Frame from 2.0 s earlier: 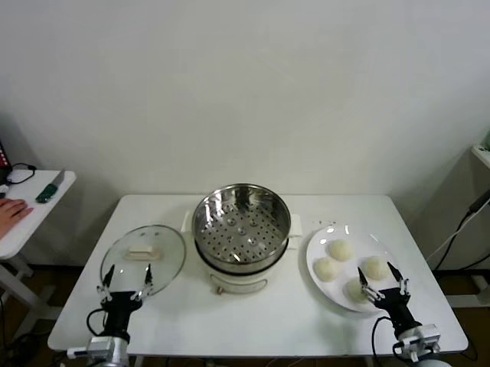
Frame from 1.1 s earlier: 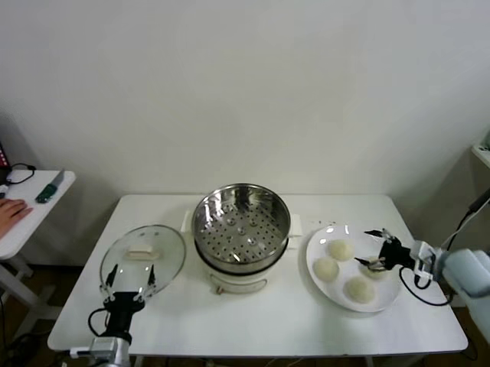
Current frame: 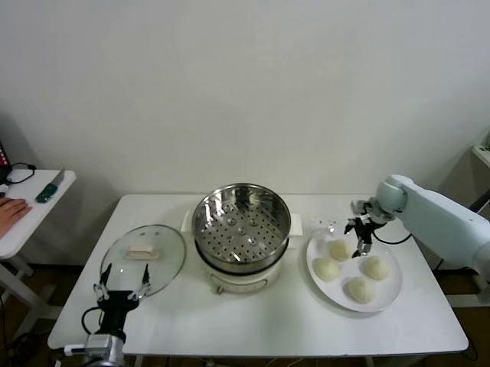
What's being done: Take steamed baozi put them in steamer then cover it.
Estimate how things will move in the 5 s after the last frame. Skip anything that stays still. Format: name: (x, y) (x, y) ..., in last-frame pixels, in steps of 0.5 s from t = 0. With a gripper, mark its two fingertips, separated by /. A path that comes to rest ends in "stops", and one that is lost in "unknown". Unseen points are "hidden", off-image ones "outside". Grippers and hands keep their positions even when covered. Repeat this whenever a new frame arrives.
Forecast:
white baozi: (341, 250) (341, 250) (341, 249) (335, 232) (313, 200) (277, 187) (250, 202) (242, 213) stops
robot's left gripper: (110, 264)/(145, 265) (107, 264)/(142, 264) (108, 264)/(143, 264) (107, 265)/(143, 265) (110, 268)/(145, 268) (111, 272)/(147, 272) (111, 269)/(147, 269) (112, 270)/(147, 270) (110, 272)/(146, 272) (108, 276)/(143, 275) (103, 277)/(140, 275)
robot's right gripper: (343, 234)/(349, 257) (338, 239)/(345, 262) (338, 238)/(345, 258) (332, 223)/(340, 242) (303, 182)/(321, 198) (256, 181)/(279, 189) (233, 203)/(257, 205) (227, 212)/(253, 213) (229, 202)/(256, 205) (261, 175)/(285, 192) (324, 202)/(336, 228)

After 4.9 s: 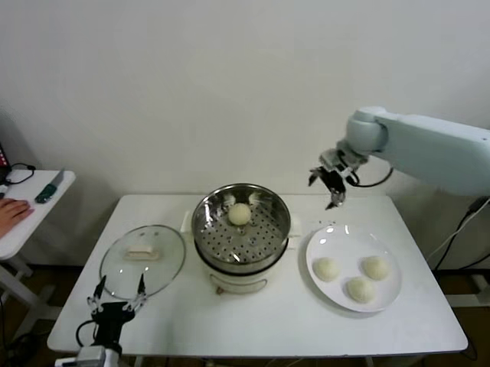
white baozi: (326, 268) (326, 268) (326, 268) (326, 268) (325, 267) (329, 242) (309, 200) (256, 194) (227, 217) (221, 233) (221, 236)
robot's right gripper: (315, 192)/(330, 217) (337, 235)/(346, 261) (331, 252)/(337, 278) (324, 255)/(330, 280) (323, 257)/(328, 278) (328, 235)/(332, 256) (306, 186)/(310, 207) (250, 182)/(254, 204) (223, 208)/(227, 230) (221, 223)/(226, 247) (231, 209)/(238, 235)

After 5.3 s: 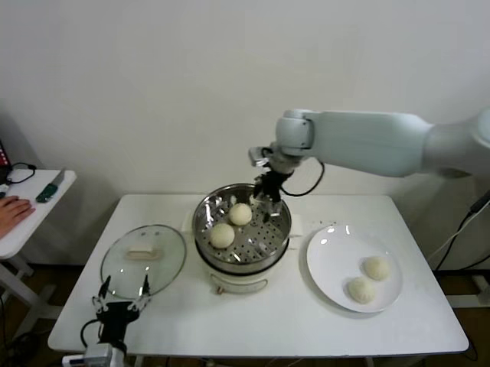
white baozi: (361, 290) (361, 290) (361, 290) (361, 290) (360, 289) (357, 275) (333, 251) (296, 225) (270, 215) (260, 228) (251, 241)
robot's left gripper: (108, 277)/(144, 275) (111, 279)/(147, 279) (105, 283)/(141, 282) (104, 285)/(141, 284) (104, 286)/(140, 285) (104, 286)/(140, 284) (105, 286)/(141, 285) (104, 286)/(141, 285) (102, 287)/(139, 286) stops
robot's right gripper: (259, 198)/(268, 224) (320, 220)/(330, 248) (353, 258)/(365, 286) (359, 275)/(371, 303) (354, 278)/(366, 304) (352, 271)/(364, 294) (326, 220)/(347, 237) (286, 195)/(313, 203) (245, 227)/(272, 227) (233, 250)/(260, 248) (232, 238)/(262, 238)

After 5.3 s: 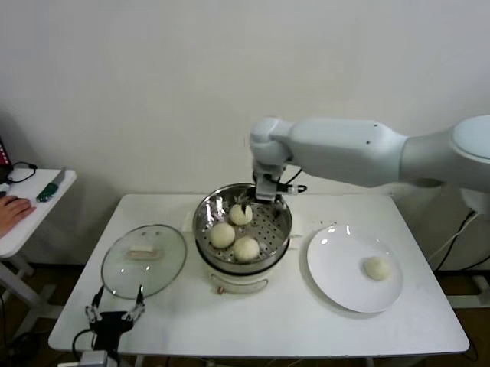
white baozi: (376, 268) (376, 268) (376, 268) (376, 268) (376, 267) (374, 262) (355, 231) (304, 199) (270, 206) (265, 222) (265, 227)
robot's left gripper: (102, 287)/(139, 286) (105, 286)/(142, 285) (102, 289)/(139, 289) (107, 291)/(143, 291) (107, 292)/(143, 292) (108, 292)/(144, 292) (119, 284)/(155, 285) (131, 273)/(166, 275) (130, 271)/(165, 273) stops
robot's right gripper: (246, 213)/(275, 219) (308, 195)/(327, 218) (355, 232)/(367, 258) (371, 255)/(380, 281) (371, 255)/(379, 281) (371, 257)/(378, 278) (350, 222)/(356, 243) (298, 184)/(301, 205) (265, 197)/(268, 218) (263, 216)/(267, 237) (262, 213)/(267, 237)

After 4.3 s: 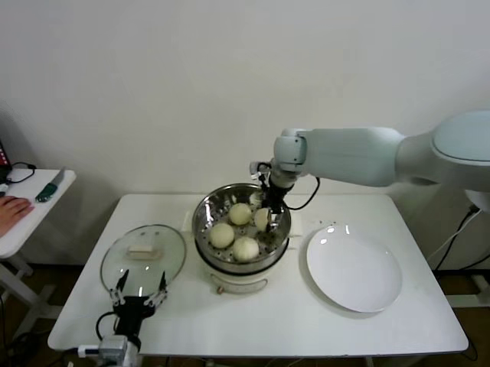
robot's left gripper: (127, 271)/(162, 272) (128, 270)/(163, 271) (124, 270)/(159, 272) (119, 266)/(155, 267) (116, 255)/(152, 258) (107, 252)/(143, 260) (114, 251)/(136, 269) (130, 243)/(139, 263) (134, 238)/(139, 258) (139, 229)/(143, 248) (141, 224)/(145, 242)
robot's right gripper: (263, 211)/(266, 232) (263, 215)/(268, 239) (264, 201)/(268, 226) (269, 173)/(269, 200) (289, 160)/(278, 185) (319, 168)/(298, 186) (350, 203)/(324, 212) (368, 222)/(340, 228) (371, 228)/(342, 235) (371, 233)/(343, 240) (367, 238)/(339, 245)

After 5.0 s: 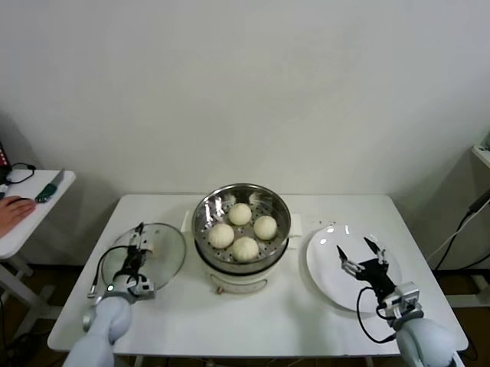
glass lid with cream handle: (144, 260) (140, 258) (135, 256) (121, 245) (140, 228) (171, 212) (202, 216) (233, 221) (242, 223) stops
robot's left gripper: (141, 223)/(145, 242) (143, 233)/(145, 241) (139, 232)/(140, 234) (124, 219)/(125, 221) (118, 193)/(119, 195) (167, 181)/(168, 183) (216, 180)/(217, 182) (237, 188)/(238, 190) (243, 195)/(243, 197) stops
robot's right gripper: (367, 238)/(339, 245) (364, 238)/(336, 244) (363, 236)/(336, 243) (365, 233)/(337, 240) (362, 231)/(335, 240) (361, 231)/(335, 240) (372, 235)/(345, 243) (377, 237)/(350, 245) stops

